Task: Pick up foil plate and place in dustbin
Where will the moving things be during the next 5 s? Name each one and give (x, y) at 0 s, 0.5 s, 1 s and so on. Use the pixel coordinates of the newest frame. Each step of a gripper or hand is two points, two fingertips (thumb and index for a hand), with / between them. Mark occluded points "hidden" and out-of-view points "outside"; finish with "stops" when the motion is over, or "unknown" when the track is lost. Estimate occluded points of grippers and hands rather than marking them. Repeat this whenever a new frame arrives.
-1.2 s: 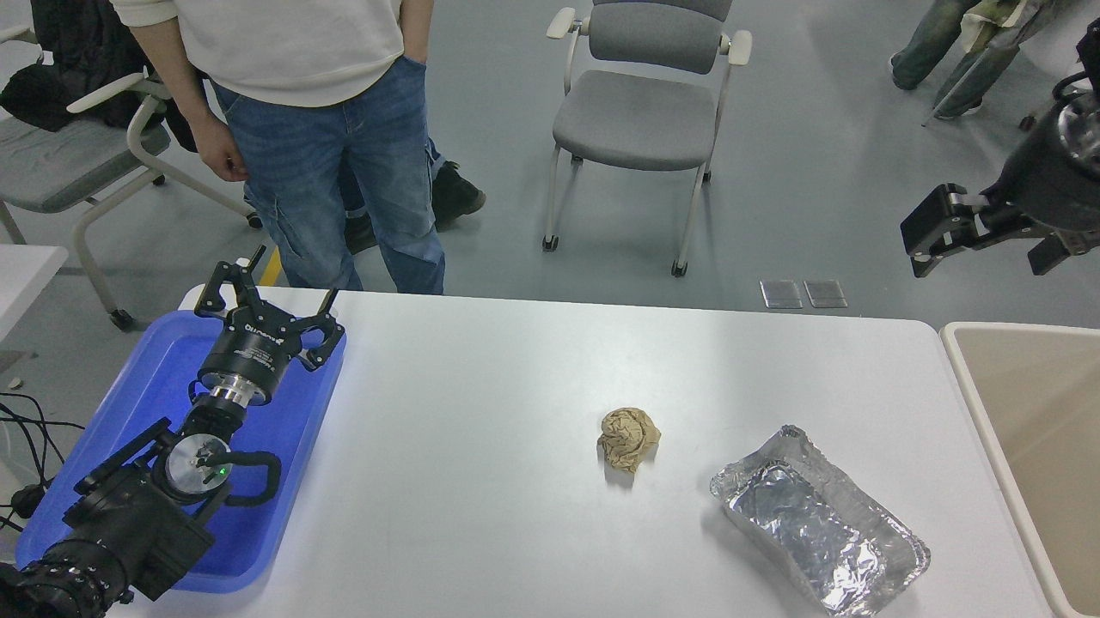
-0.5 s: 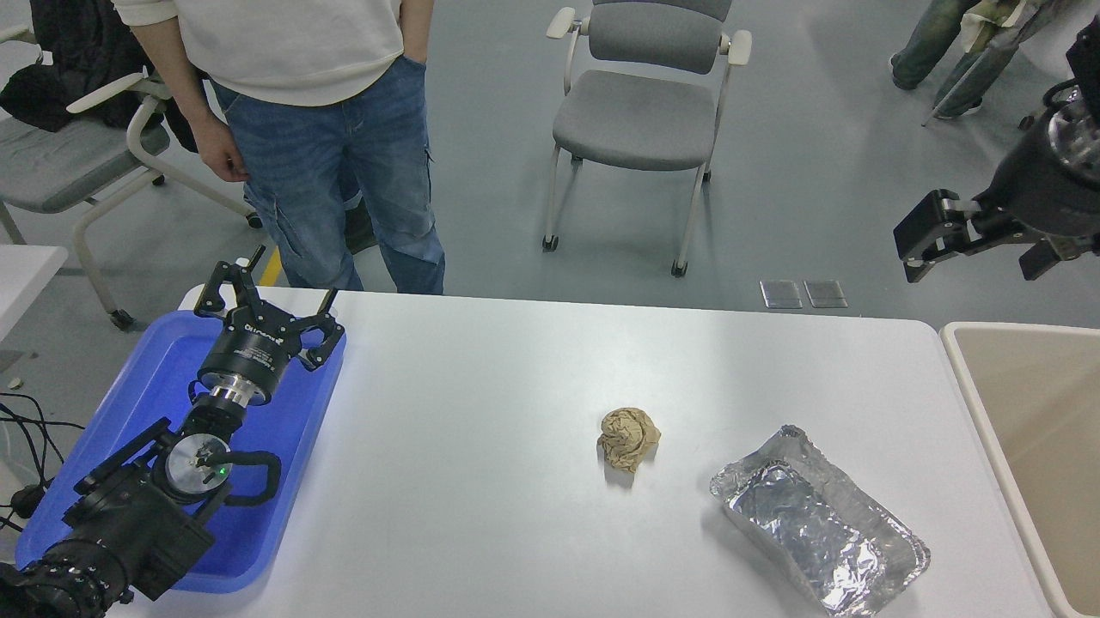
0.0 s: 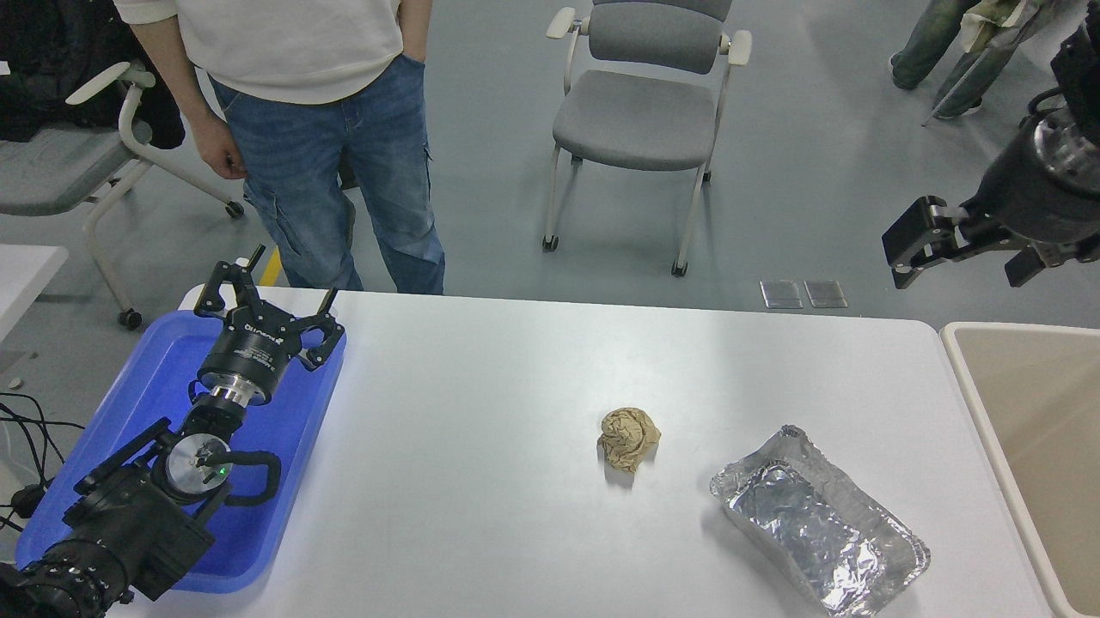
silver foil plate: (820, 520) (820, 520) (820, 520) (820, 520) (820, 520) (820, 520) (819, 521) (819, 523) (822, 520) (846, 465) (870, 344)
human hand: (242, 165)/(237, 177) (244, 165)/(239, 177) (243, 165)/(239, 177) (240, 166)/(236, 178) (242, 167)/(236, 179) (242, 167)/(237, 179) (244, 165)/(239, 178) (233, 178)/(227, 190) (246, 193)/(239, 207) (358, 166)/(348, 180) (466, 155)/(454, 166)
robot's right gripper: (909, 280)/(1017, 277) (899, 292)/(1004, 290) (872, 330)/(969, 322) (874, 394)/(953, 365) (851, 472)/(907, 435) (826, 507)/(881, 476) (829, 507)/(855, 494) (854, 506)/(854, 506) (860, 511)/(860, 511) (897, 465)/(897, 465) (930, 316)/(930, 316)

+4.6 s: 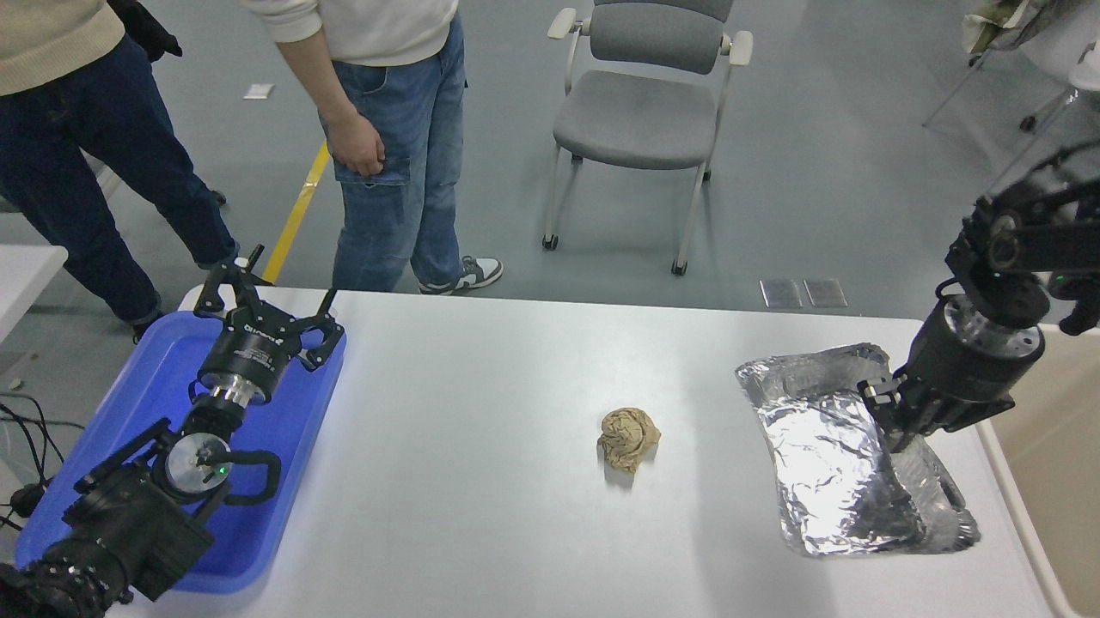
silver foil plate: (851, 453) (874, 319) (965, 306) (1063, 363) (1086, 417) (1083, 444) (1071, 492) (1077, 462) (1079, 456) (1066, 524) hidden
human hand: (382, 160)/(371, 173) (486, 154)/(473, 165) (661, 164)/(649, 177) (719, 139)/(724, 153) (792, 103)/(804, 117) (811, 79)/(799, 90) (820, 134)/(809, 146) (851, 129)/(840, 141) (877, 124)/(866, 136) outside (866, 126)/(848, 138)
robot's right gripper: (904, 437)/(904, 437) (934, 302)/(934, 302) (1015, 301)/(1015, 301) outside outside outside outside outside outside outside outside

